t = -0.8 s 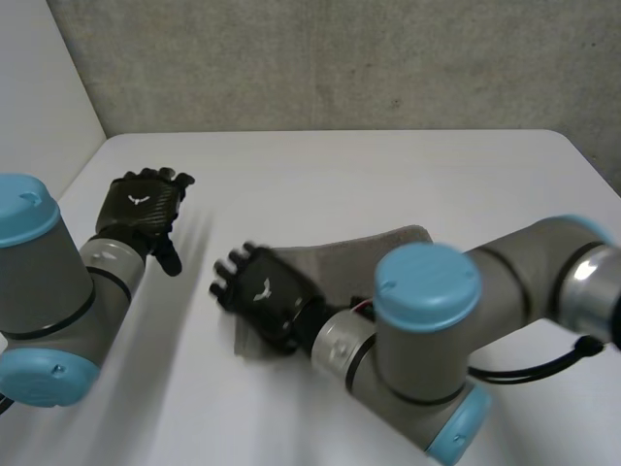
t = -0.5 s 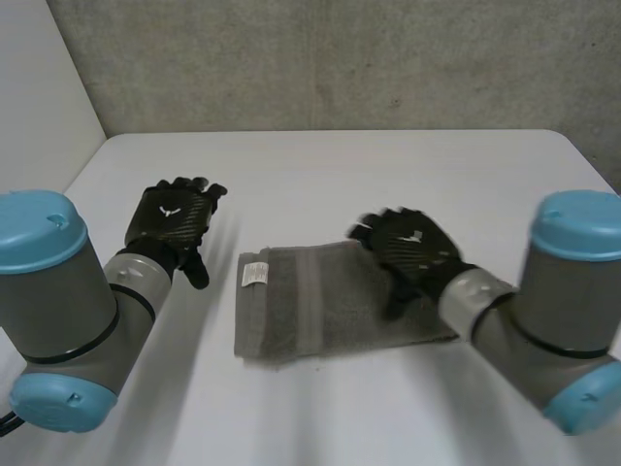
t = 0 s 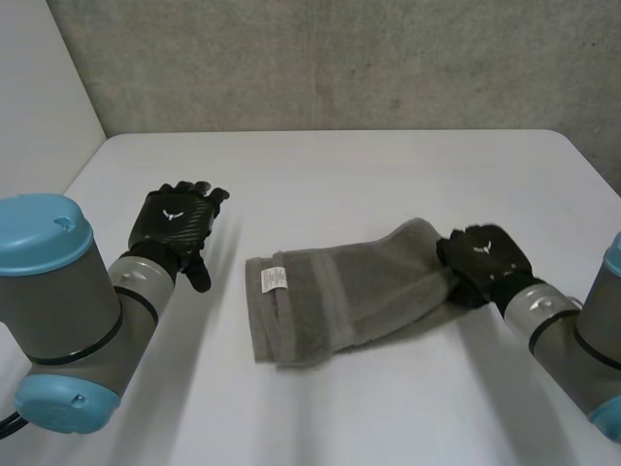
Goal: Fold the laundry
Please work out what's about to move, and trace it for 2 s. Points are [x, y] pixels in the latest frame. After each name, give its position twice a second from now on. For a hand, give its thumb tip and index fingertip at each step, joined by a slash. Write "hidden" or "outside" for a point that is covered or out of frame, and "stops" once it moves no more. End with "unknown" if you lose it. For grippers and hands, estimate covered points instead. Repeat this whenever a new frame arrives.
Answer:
gray towel: [344, 293] [323, 300] [307, 306] stops
left robot hand: [203, 287]/[227, 195] [216, 270]/[237, 171] [236, 274]/[252, 174] [267, 324]/[274, 236] [246, 244]/[256, 143]
right robot hand: [453, 296]/[442, 259] [379, 306]/[351, 235] [326, 316]/[286, 222] [362, 302]/[332, 224] [406, 217]/[386, 128]

